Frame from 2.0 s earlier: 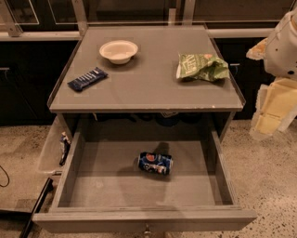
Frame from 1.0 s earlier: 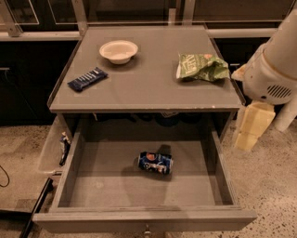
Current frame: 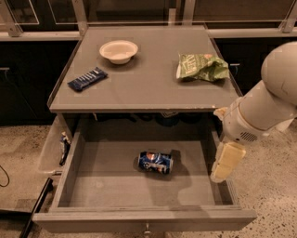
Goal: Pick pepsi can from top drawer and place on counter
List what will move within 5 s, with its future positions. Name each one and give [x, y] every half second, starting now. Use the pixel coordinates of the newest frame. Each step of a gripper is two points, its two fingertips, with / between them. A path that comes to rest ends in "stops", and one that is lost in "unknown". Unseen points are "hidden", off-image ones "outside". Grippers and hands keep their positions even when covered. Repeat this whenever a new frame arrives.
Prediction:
robot gripper: [215, 181]/[214, 113] [208, 185]/[208, 121] [203, 187]/[206, 125] [195, 189]/[201, 133] [189, 189]/[195, 134] [181, 187]/[186, 132] [170, 184]/[174, 129] [159, 189]/[163, 135] [152, 188]/[158, 140] [148, 182]/[154, 148] [148, 175]/[152, 152]

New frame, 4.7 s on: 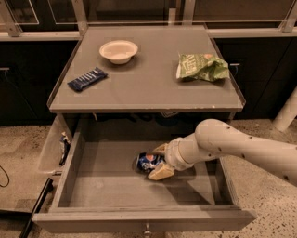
blue pepsi can: [154, 164] [153, 165] [155, 165] [158, 163] [163, 155] [172, 128] [174, 113] [171, 103] [165, 95] [157, 85] [153, 79]
robot gripper: [148, 177]/[152, 152] [148, 174]/[152, 152] [150, 174]/[154, 153] [153, 171]/[158, 151] [159, 164]/[163, 142] [168, 139]/[172, 115] [170, 124]/[173, 99] [167, 114]/[170, 89] [161, 106]/[163, 81] [153, 94]/[155, 71] [148, 86]/[151, 66]

